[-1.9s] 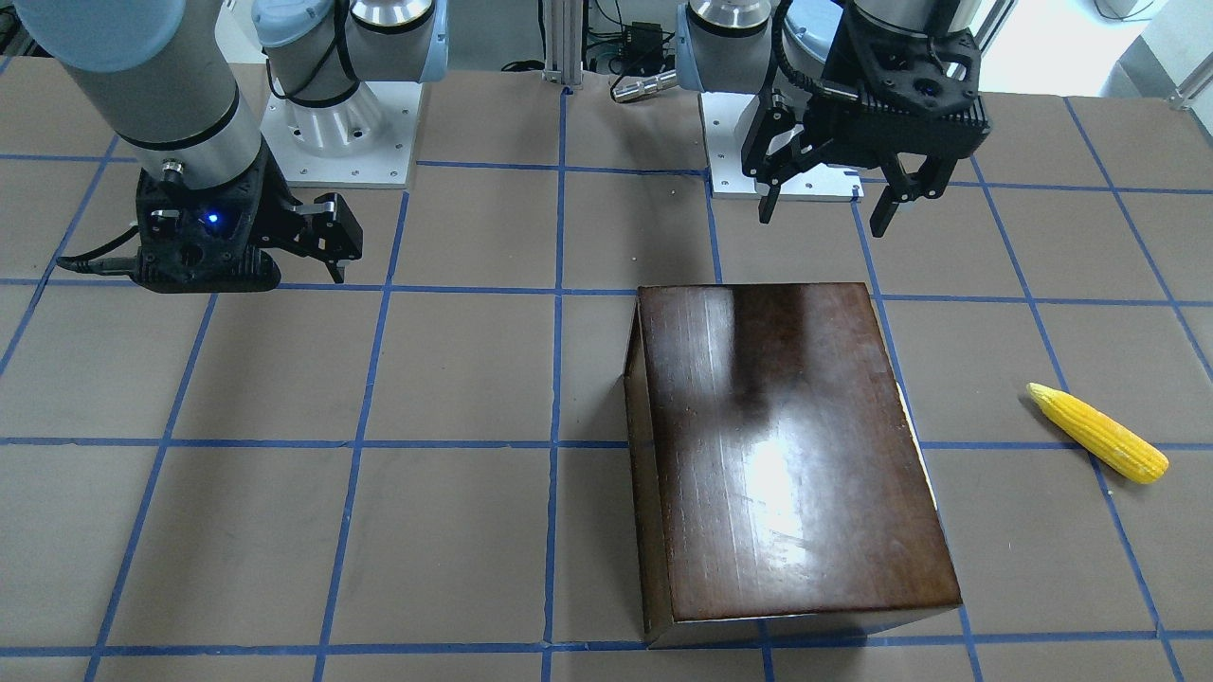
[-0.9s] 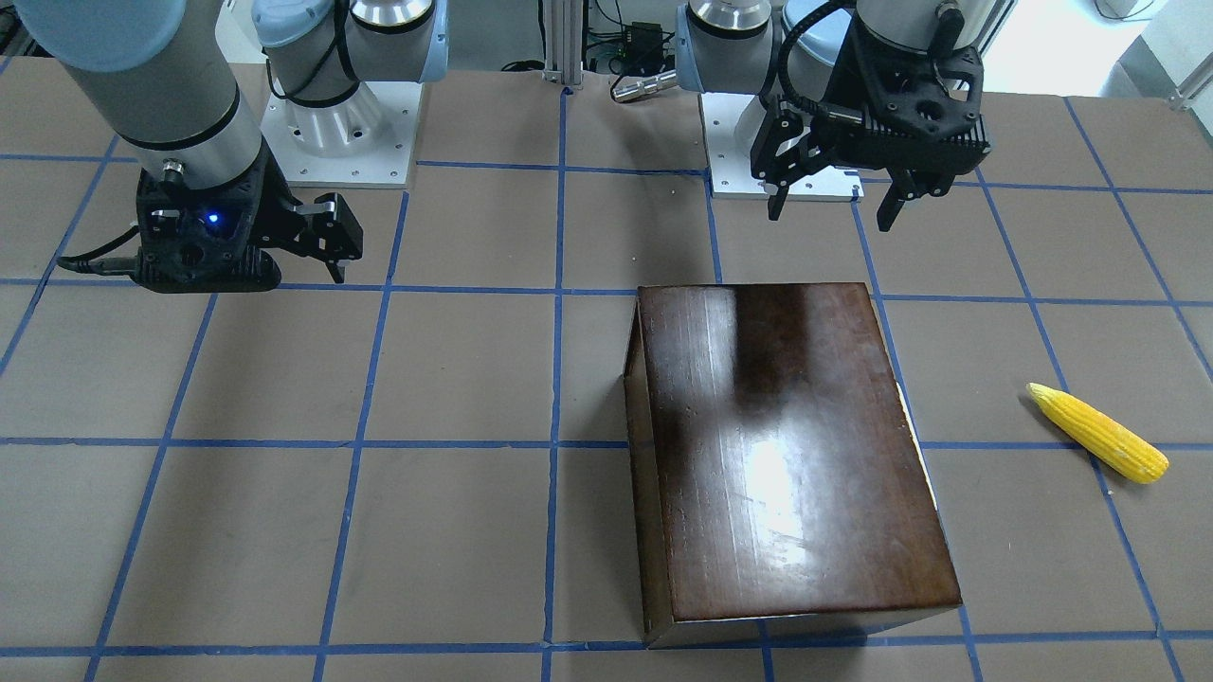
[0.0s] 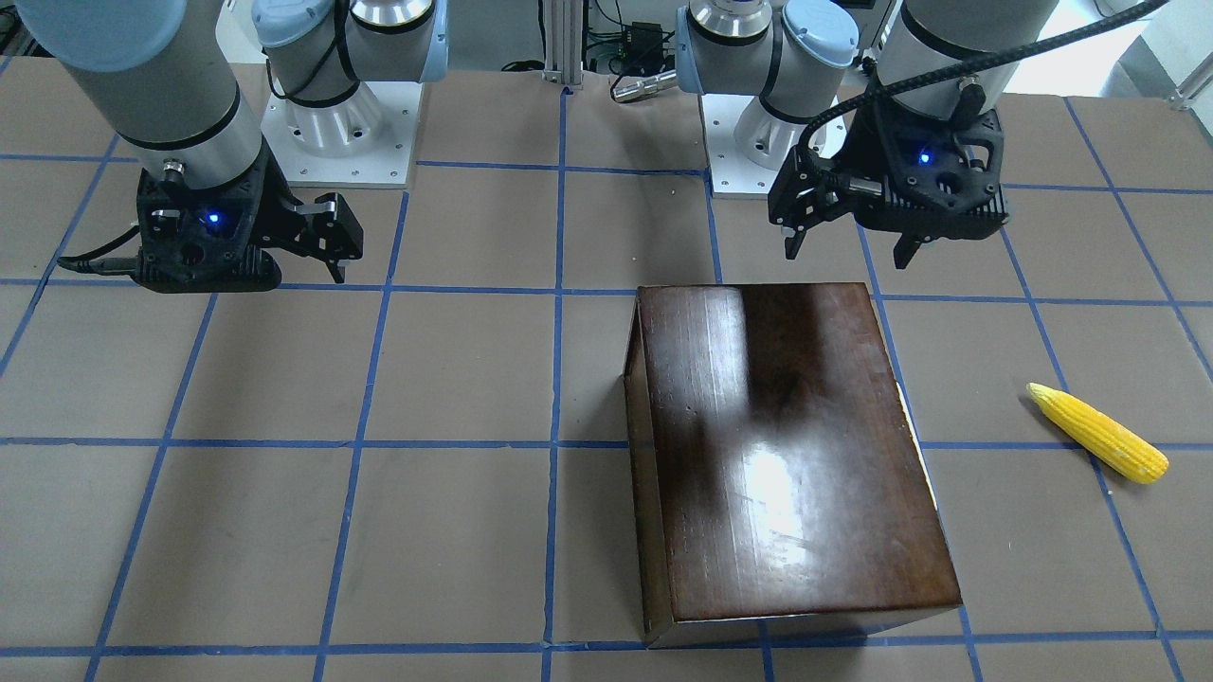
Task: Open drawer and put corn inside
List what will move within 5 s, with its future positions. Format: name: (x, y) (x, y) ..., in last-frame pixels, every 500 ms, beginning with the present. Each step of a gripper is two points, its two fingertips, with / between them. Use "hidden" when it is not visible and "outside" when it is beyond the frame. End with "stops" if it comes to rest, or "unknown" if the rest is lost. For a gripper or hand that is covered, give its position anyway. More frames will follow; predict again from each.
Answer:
robot's left gripper: (892, 263)/(793, 253) (961, 297)/(866, 285) (1028, 344)/(945, 325) (1015, 403)/(943, 383) (997, 431)/(929, 413) (982, 438)/(917, 424) (975, 442)/(912, 430) (966, 446)/(905, 435) (962, 447)/(902, 437) (959, 449)/(900, 439) (950, 451)/(893, 441)

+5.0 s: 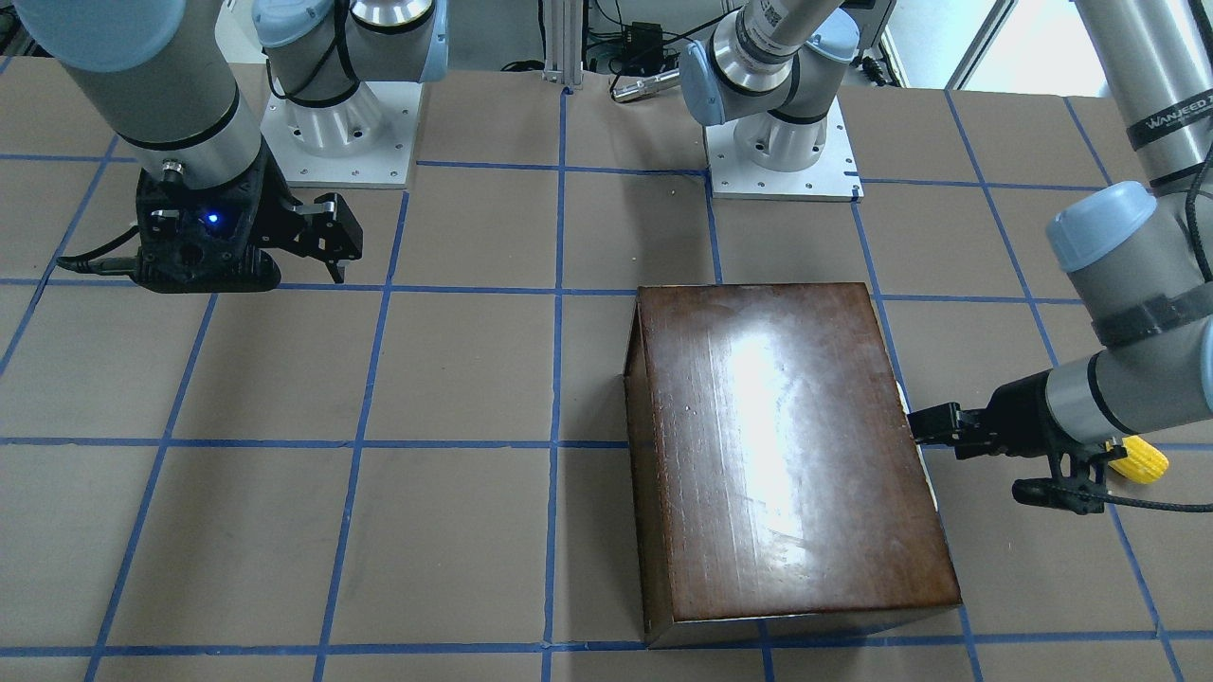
wooden drawer: hidden (910, 449) (921, 449) (932, 449) (942, 449) (950, 449) stops
robot's left gripper: (951, 451)/(893, 441) (951, 451)/(894, 442) (970, 451)/(915, 444) (995, 449)/(940, 445) (1018, 446)/(965, 441) (1034, 443)/(982, 439) (1050, 441)/(996, 436) (1101, 417)/(1038, 412) (1166, 389)/(1097, 378) (1189, 420)/(1119, 407) (1163, 430)/(1099, 424)

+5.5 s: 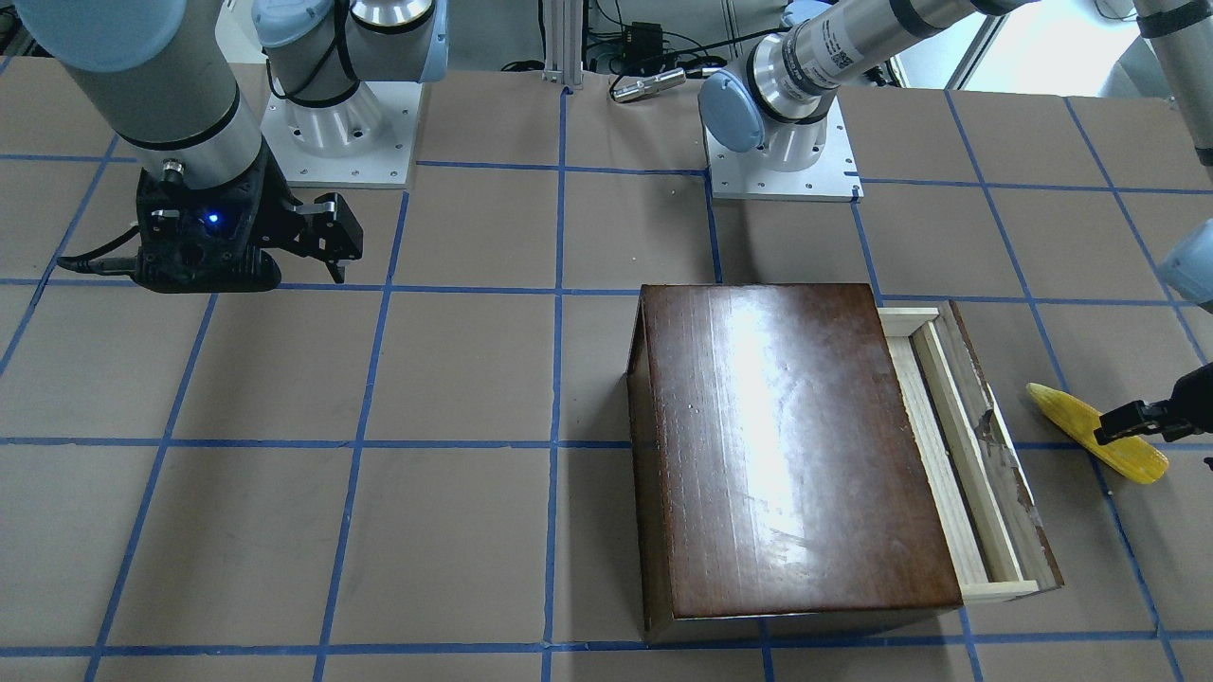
yellow corn cob: (1099, 434) (1099, 431) (1098, 428) (1099, 424) (1102, 415) (1106, 407) (1090, 403) (1036, 407) (982, 412) (957, 423) (948, 439)
robot's left gripper: (1160, 437)/(1098, 439) (1141, 449)/(1084, 451) (1118, 453)/(1089, 454) (1120, 453)/(1102, 454) (1159, 439)/(1139, 440) (1182, 426)/(1157, 423) (1095, 444)/(1067, 438) (1006, 453)/(979, 446) (975, 452)/(949, 447) (988, 451)/(928, 438) (1017, 438)/(931, 420)

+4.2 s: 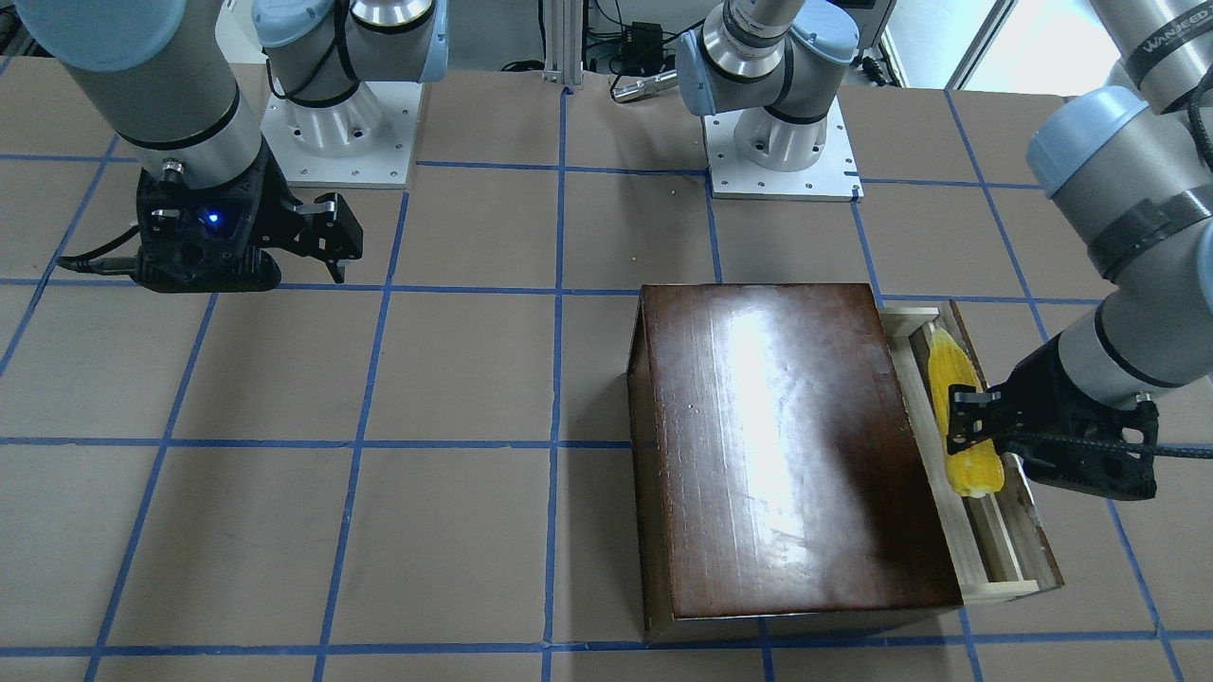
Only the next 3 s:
yellow corn cob: (963, 413) (954, 429) (945, 445) stops
robot's left gripper: (972, 452)/(945, 446) (1007, 448)/(924, 431) (1017, 426)/(928, 407) (944, 334)/(848, 317) (861, 252)/(762, 237) (875, 220)/(774, 207) (900, 217)/(799, 207)

